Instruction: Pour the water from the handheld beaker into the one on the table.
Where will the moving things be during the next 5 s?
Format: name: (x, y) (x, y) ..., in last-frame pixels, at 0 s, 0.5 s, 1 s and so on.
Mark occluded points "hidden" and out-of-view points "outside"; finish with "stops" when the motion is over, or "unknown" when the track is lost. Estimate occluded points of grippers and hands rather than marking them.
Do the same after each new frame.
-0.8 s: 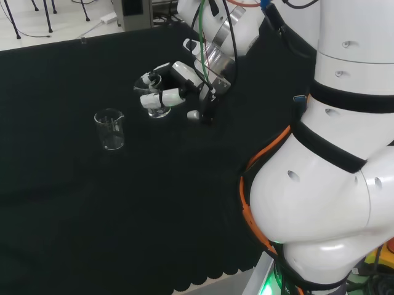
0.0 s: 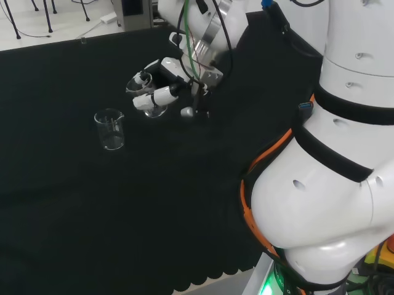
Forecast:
clear glass beaker: (147, 96) (143, 99) (139, 100) (134, 101) (130, 101) (130, 100) (130, 99) (130, 98) (129, 98) stops
robot's hand: (142, 98) (138, 101) (134, 102) (129, 103) (128, 105) (130, 105) (130, 101) stops

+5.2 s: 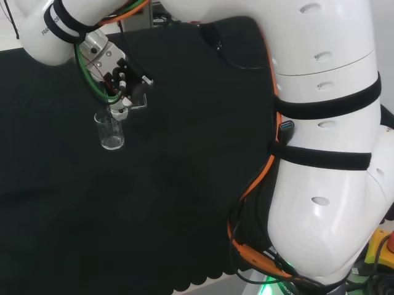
clear glass beaker: (126, 98) (124, 99) (123, 100) (121, 101) (121, 101) (121, 101) (120, 99) (121, 95) (121, 90) (124, 85) (130, 81)
robot's hand: (127, 101) (126, 100) (124, 101) (122, 103) (122, 102) (121, 102) (121, 100) (120, 97) (121, 94) (122, 89) (129, 84)

